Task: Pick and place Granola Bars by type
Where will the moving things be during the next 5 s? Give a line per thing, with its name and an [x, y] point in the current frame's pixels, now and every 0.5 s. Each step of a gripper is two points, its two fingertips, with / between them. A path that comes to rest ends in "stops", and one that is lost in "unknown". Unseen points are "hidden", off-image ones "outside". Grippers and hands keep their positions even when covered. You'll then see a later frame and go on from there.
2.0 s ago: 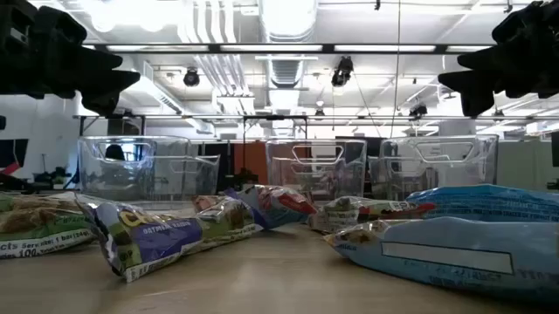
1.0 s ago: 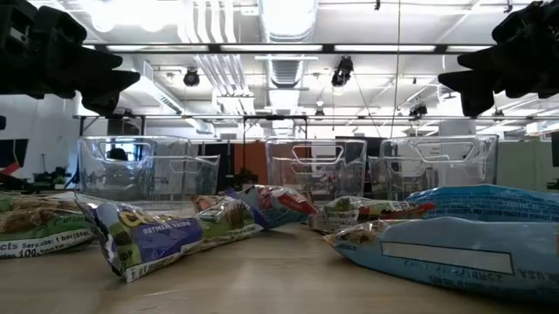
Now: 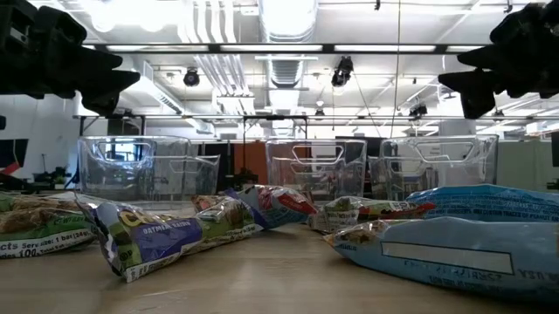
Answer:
clear plastic bin: [434, 172] [444, 171] [451, 170] [451, 170] [451, 170] [433, 172] [424, 174] stops
robot's right gripper: [456, 61]/[441, 79] [443, 63]/[440, 91] outside/[434, 15] [477, 26]/[481, 66] [492, 159]/[521, 165] [472, 148]/[500, 152] [443, 133]/[462, 142] [542, 174]/[539, 182] [539, 229]/[531, 227] [499, 178]/[501, 182] [507, 192]/[505, 195]

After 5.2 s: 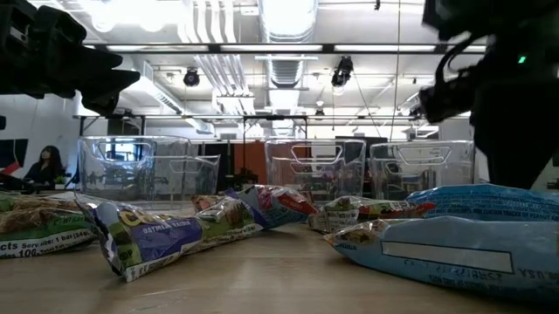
blue and red granola bar: hidden hidden [418, 105] [413, 136] [407, 192] stops
robot's left gripper: [136, 87]/[121, 75] [136, 87]/[121, 75] [136, 87]/[121, 75] [136, 87]/[121, 75] [136, 87]/[121, 75] [137, 87]/[122, 75] [139, 73]/[131, 47] [147, 84]/[145, 61] [147, 85]/[145, 62] [147, 92]/[146, 70] [147, 93]/[146, 71]
robot's right gripper: [505, 218]/[500, 212] [489, 226]/[490, 223] [405, 116]/[405, 117] [414, 135]/[416, 135] [372, 124]/[385, 132] [383, 97]/[391, 112] [388, 92]/[403, 110] [378, 80]/[393, 101] [493, 72]/[506, 102] outside outside

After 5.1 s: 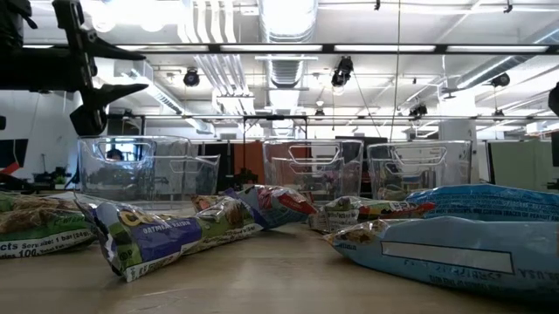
light blue granola bar: hidden hidden [431, 95] [419, 130] [407, 165] [397, 193] stops
robot's left gripper: [147, 94]/[147, 71] [147, 94]/[147, 72] [147, 95]/[147, 72] [147, 95]/[147, 73] [147, 95]/[147, 73] [148, 88]/[147, 66] [150, 78]/[152, 56] [155, 100]/[158, 79] [155, 100]/[158, 80] [155, 102]/[157, 83] [154, 104]/[157, 84]
robot's right gripper: outside outside [428, 110]/[432, 113] [324, 126]/[327, 129] [294, 135]/[303, 142] [282, 85]/[296, 98] [315, 96]/[325, 109] [418, 104]/[407, 121] [512, 106]/[490, 148] [536, 165]/[500, 195] [523, 218]/[498, 230]

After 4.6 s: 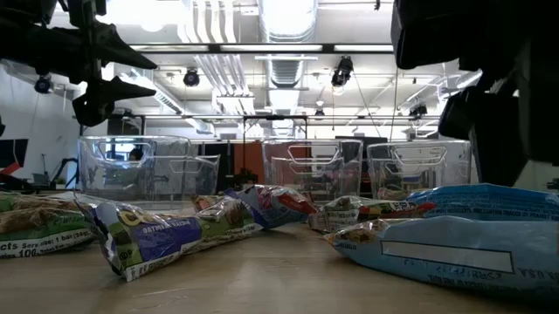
blue granola bar: [489, 207] [489, 207] [417, 160] [345, 113] [283, 83] [255, 81] [256, 80] [255, 80] [253, 81] [232, 100] [199, 131]
robot's left gripper: [154, 102]/[157, 83] [153, 105]/[157, 85] [150, 114]/[153, 96] [155, 104]/[157, 84] [167, 77]/[168, 50] [203, 87]/[205, 63] [230, 81]/[231, 57] [238, 84]/[238, 59] [241, 84]/[241, 67] [238, 100]/[238, 94] [176, 100]/[177, 100]
robot's right gripper: [543, 176]/[498, 204] [524, 232]/[501, 241] [503, 274]/[509, 270] [384, 133]/[387, 135] [259, 89]/[262, 92] [237, 75]/[240, 78] [242, 81]/[245, 83] [243, 82]/[246, 85] [243, 83]/[249, 88] [235, 66]/[252, 82] [247, 71]/[268, 84]

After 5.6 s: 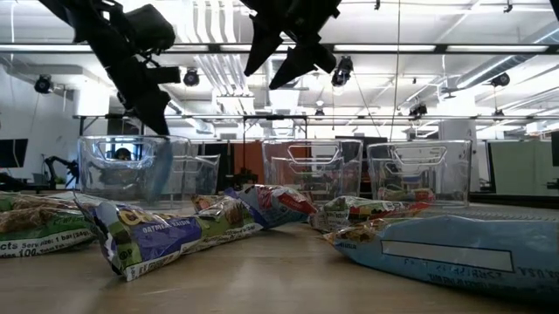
blue and red granola bar: [407, 195] [407, 195] [407, 195] [407, 195] [407, 195] [407, 195] [407, 195] [407, 195] [407, 195] [425, 196] [434, 196]
light blue granola bar: [397, 193] [397, 193] [397, 193] [397, 193] [397, 193] [397, 193] [397, 193] [397, 193] [397, 193] [412, 194] [419, 194]
blue granola bar: [160, 169] [162, 196] stops
blue and red granola bar: [239, 207] [239, 207] [239, 207] [239, 207] [239, 207] [305, 170] [386, 124] [433, 120] [427, 181] [448, 195] [459, 196]
clear plastic bin: [419, 174] [419, 174] [419, 174] [419, 174] [418, 174] [418, 174] [418, 174] [418, 174] [420, 174] [436, 172] [444, 172]
robot's left gripper: [164, 132]/[167, 134] [138, 137]/[141, 141] [138, 112]/[140, 106] [144, 106]/[146, 100] [144, 107]/[146, 100] [143, 107]/[146, 100] [144, 108]/[146, 102] [148, 114]/[151, 108] stops
robot's right gripper: [249, 76]/[269, 88] [249, 76]/[269, 88] [291, 100]/[310, 115] [295, 170]/[308, 176] [278, 223]/[291, 219] [285, 203]/[288, 203] [394, 95]/[400, 95] [419, 134]/[423, 134] [429, 173]/[439, 174] [458, 176]/[479, 173] [359, 80]/[372, 89]

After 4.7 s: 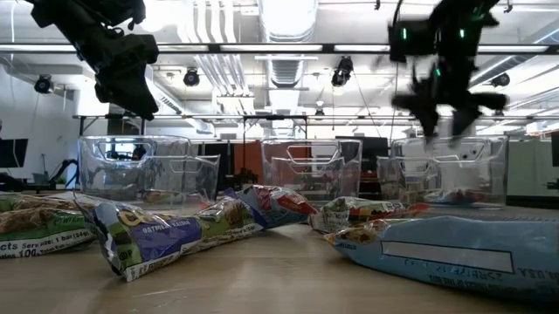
green and red granola bar: [370, 215] [370, 215] [370, 215] [370, 215] [370, 215] [370, 219] [362, 222] [349, 73] [394, 118] [430, 160] [429, 194]
light blue granola bar: [459, 256] [459, 256] [459, 256] [459, 256] [459, 256] [489, 264] stops
red-tipped Chewy granola bar: [272, 207] [272, 207] [272, 207] [272, 207] [272, 207] [272, 207] [272, 207] [261, 215] stops
robot's left gripper: [151, 116]/[155, 110] [151, 114]/[154, 106] [123, 114]/[127, 101] [104, 115]/[112, 101] [105, 128]/[110, 118] [92, 161]/[94, 157] [91, 163]/[89, 159] [120, 144]/[125, 137] [125, 139]/[131, 129] [126, 139]/[135, 128] [133, 137]/[144, 126]
robot's right gripper: [427, 147]/[445, 147] [346, 77]/[360, 89] [365, 117]/[377, 129] [347, 133]/[367, 149] [317, 164]/[351, 183] [368, 247]/[410, 249] [336, 230]/[354, 231] [342, 79]/[346, 80] [408, 107]/[411, 107] [434, 161]/[442, 160] [353, 98]/[368, 106]

